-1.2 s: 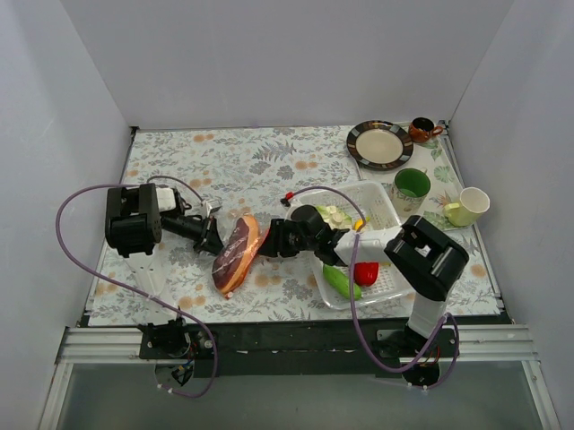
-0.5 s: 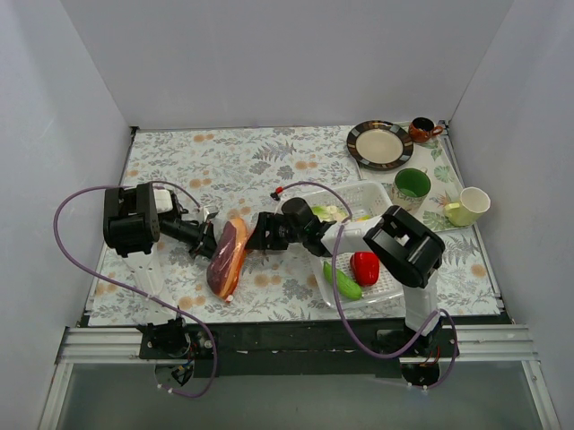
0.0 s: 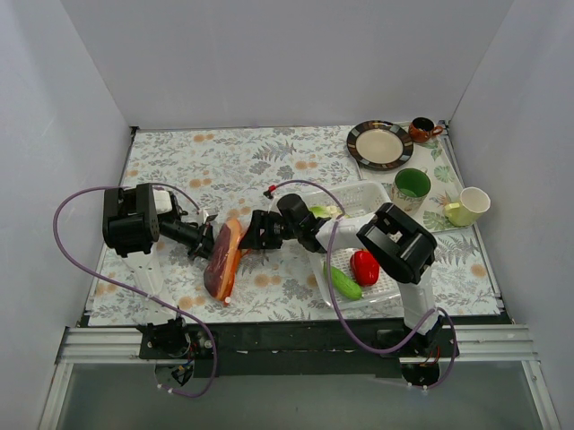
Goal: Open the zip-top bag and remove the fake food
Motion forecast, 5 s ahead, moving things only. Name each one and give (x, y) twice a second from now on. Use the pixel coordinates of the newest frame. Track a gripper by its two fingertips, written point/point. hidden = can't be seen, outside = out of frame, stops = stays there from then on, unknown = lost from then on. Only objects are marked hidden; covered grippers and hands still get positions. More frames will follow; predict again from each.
clear zip-top bag with orange zipper: (225, 255) (226, 256) (227, 256) (236, 258) (247, 257) (254, 250) (258, 260) (254, 238) (248, 228) stops
red and orange fake meat slab: (223, 260) (225, 260) (224, 260) (240, 261) (270, 259) (305, 233) (353, 212) (370, 203) (369, 203) (361, 200) (372, 198)
dark green chili pepper: hidden hidden hidden hidden hidden (296, 286) (334, 322) (339, 327) (339, 326) (337, 310) (313, 235)
white plastic basket: (358, 245) (358, 245) (357, 245) (358, 245) (359, 245) (360, 245) (360, 245) (360, 245) (360, 245) (363, 246) (367, 234)
light green fake cucumber: (342, 281) (342, 281) (342, 281) (342, 281) (342, 281) (342, 281) (342, 281) (342, 281) hidden hidden (367, 270)
red bell pepper: (364, 269) (364, 269) (364, 269) (364, 269) (364, 269) (364, 269) (364, 269) (364, 271) hidden (376, 266) (375, 258)
yellow fake banana: hidden hidden hidden (370, 243) (370, 243) (370, 243) (374, 245) hidden (378, 248) (388, 246) (388, 246)
robot's left gripper: (223, 266)/(223, 265) (223, 266)/(223, 266) (223, 266)/(223, 266) (223, 267)/(224, 266) (225, 266)/(226, 265) (225, 266)/(226, 265) (225, 266)/(226, 265) (216, 243)/(217, 242) (206, 218)/(224, 210) (203, 205)/(221, 200) (202, 189)/(220, 184)
robot's right gripper: (238, 247)/(251, 247) (239, 253)/(254, 251) (227, 254)/(243, 253) (238, 251)/(239, 251) (279, 251)/(281, 251) (303, 231)/(306, 231) (357, 180)/(379, 180) (303, 256)/(326, 232) (310, 330)/(319, 303) (318, 317)/(320, 314) (304, 198)/(305, 198)

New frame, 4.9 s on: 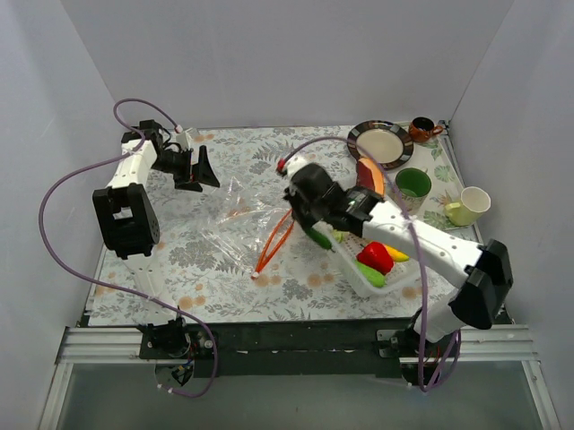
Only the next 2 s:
dark green chili pepper: (315, 235) (299, 236) (283, 236) (302, 214) (342, 236)
robot's left gripper: (202, 190)/(220, 184) (207, 192)/(224, 187) (207, 196)/(225, 191) (202, 197)/(220, 191) (214, 191)/(233, 188)
robot's right gripper: (296, 216)/(297, 216) (310, 209)/(311, 209) (272, 229)/(273, 229) (273, 193)/(273, 193) (318, 222)/(346, 208)

